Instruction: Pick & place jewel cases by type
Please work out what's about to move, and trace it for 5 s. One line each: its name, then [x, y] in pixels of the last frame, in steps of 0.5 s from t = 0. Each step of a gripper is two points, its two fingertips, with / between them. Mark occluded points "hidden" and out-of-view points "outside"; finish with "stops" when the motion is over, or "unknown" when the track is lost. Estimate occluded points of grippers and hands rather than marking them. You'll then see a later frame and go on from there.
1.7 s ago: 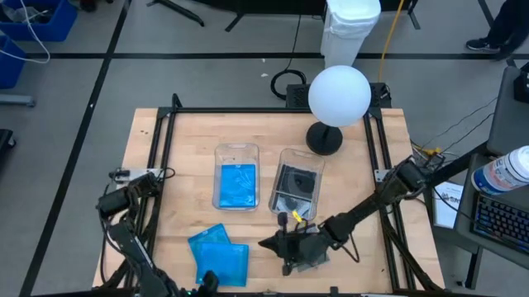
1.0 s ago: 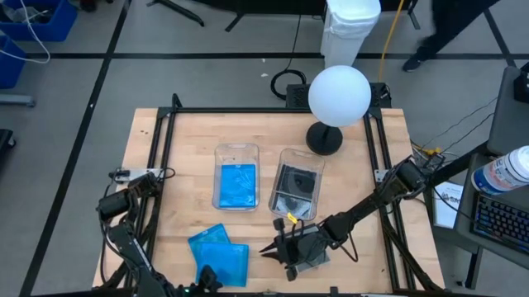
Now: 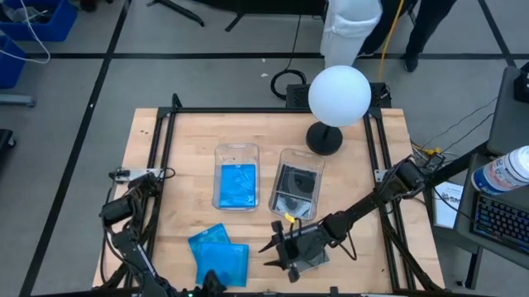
robot's left gripper: [228, 289]/outside [208, 270]/[203, 280] [195, 276]/[190, 286] [195, 268]/[190, 278] [195, 273]/[190, 283] [200, 280]/[195, 289] [206, 281]/[201, 291] [206, 272]/[202, 281] [207, 272]/[203, 281] [209, 270]/[204, 280] [214, 266]/[210, 275]
robot's right gripper: [262, 264]/[259, 254] [257, 265]/[254, 255] [255, 265]/[255, 257] [246, 267]/[246, 259] [243, 252]/[243, 245] [246, 248]/[248, 239] [252, 243]/[255, 235] [246, 243]/[249, 234] [248, 249]/[251, 240] [248, 251]/[250, 244] [243, 256]/[244, 248]

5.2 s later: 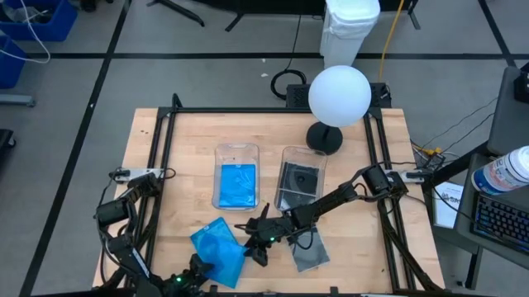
blue disc case: [222, 260] [224, 263] [227, 265] [232, 254] [246, 186] [236, 196] [258, 214] [261, 216] [258, 214] [255, 212] [250, 212]
robot's left gripper: [215, 266]/[210, 275] [221, 267]/[215, 276] [219, 270]/[214, 278] [197, 288]/[194, 295] [201, 266]/[198, 272] [202, 251]/[207, 265] [208, 220]/[215, 236] [244, 218]/[244, 236] [244, 208]/[244, 225] [237, 211]/[237, 219] [235, 218]/[235, 219]
robot's right gripper: [243, 255]/[244, 248] [241, 252]/[242, 248] [242, 255]/[242, 253] [253, 249]/[253, 247] [271, 180]/[271, 178] [263, 190]/[263, 188] [284, 211]/[283, 209] [284, 209]/[283, 207] [276, 206]/[275, 204] [270, 208]/[269, 205] [267, 210]/[267, 207]

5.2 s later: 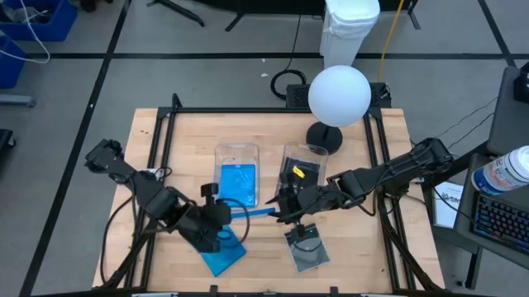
blue disc case: [247, 214] [232, 220] [214, 228] [226, 244] [254, 254] [272, 254] [281, 251] [286, 250] [282, 252] [279, 254] [277, 250]
robot's left gripper: [231, 219]/[231, 219] [223, 222]/[223, 223] [193, 229]/[193, 230] [212, 235]/[213, 237] [237, 256]/[238, 257] [261, 235]/[261, 237] [265, 239]/[265, 240] [273, 235]/[273, 237] [262, 243]/[262, 244] [261, 244]/[261, 246] [267, 238]/[268, 239]
robot's right gripper: [267, 209]/[266, 200] [276, 207]/[275, 188] [297, 228]/[293, 206] [286, 228]/[280, 210] [302, 234]/[293, 215] [298, 231]/[293, 213] [300, 225]/[297, 208] [297, 229]/[294, 218] [290, 237]/[285, 228] [300, 244]/[292, 226] [304, 242]/[298, 227]

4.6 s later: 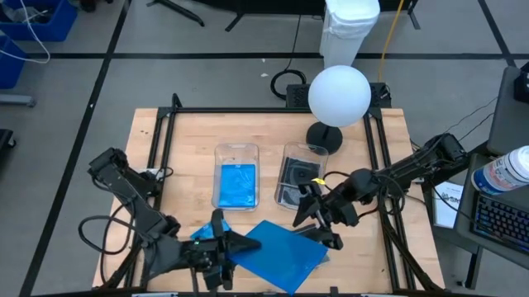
blue disc case: [279, 255] [276, 249] [274, 242] [271, 236] [265, 229] [262, 227] [264, 231] [257, 203] [230, 162] [230, 175] [231, 184]
robot's left gripper: [262, 244]/[262, 245] [268, 237]/[268, 238] [268, 235]/[268, 239] [233, 245]/[237, 258] [219, 275]/[215, 283] [212, 255]/[212, 255] [196, 212]/[196, 212] [200, 215]/[199, 215] stops
robot's right gripper: [302, 243]/[294, 225] [303, 240]/[299, 229] [299, 234]/[298, 231] [288, 227]/[287, 224] [281, 220]/[280, 217] [281, 220]/[280, 217] [282, 223]/[281, 220] [272, 200]/[272, 198] [243, 162]/[243, 160] [239, 165]/[240, 164] [240, 180]/[240, 179]

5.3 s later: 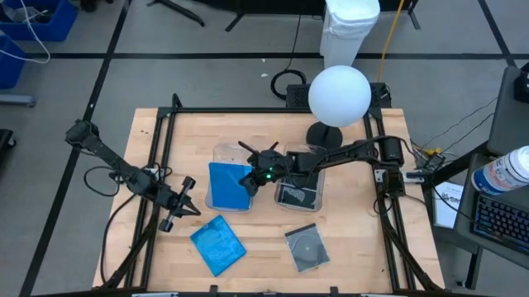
robot's left gripper: [200, 215]/[200, 215] [200, 215]/[200, 216] [201, 215]/[200, 216] [201, 215]/[201, 216] [201, 215]/[200, 216] [201, 215]/[201, 216] [205, 207]/[204, 208] [208, 196]/[208, 196] [212, 189]/[212, 189] [202, 185]/[202, 186] [205, 187]/[205, 187]
robot's right gripper: [238, 181]/[239, 181] [241, 183]/[244, 180] [244, 184]/[247, 179] [248, 184]/[251, 180] [250, 184]/[254, 180] [249, 186]/[251, 180] [296, 169]/[296, 169] [316, 190]/[316, 190] [318, 193]/[318, 193] [331, 192]/[331, 192] [333, 186]/[333, 186]

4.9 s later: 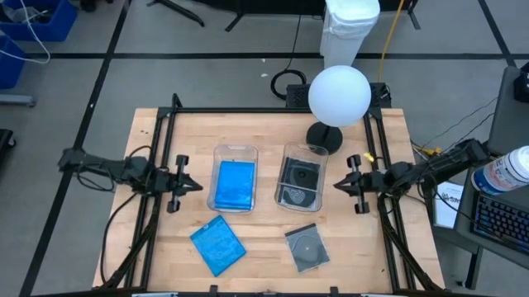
robot's left gripper: [204, 189]/[204, 189] [210, 185]/[210, 186] [214, 186]/[213, 188] [216, 179]/[216, 181] [215, 174]/[215, 176] [215, 175]/[215, 176] [215, 175]/[215, 177] [213, 169]/[214, 171] [221, 179]/[221, 181] [250, 208]/[250, 208] [281, 256]/[280, 257]

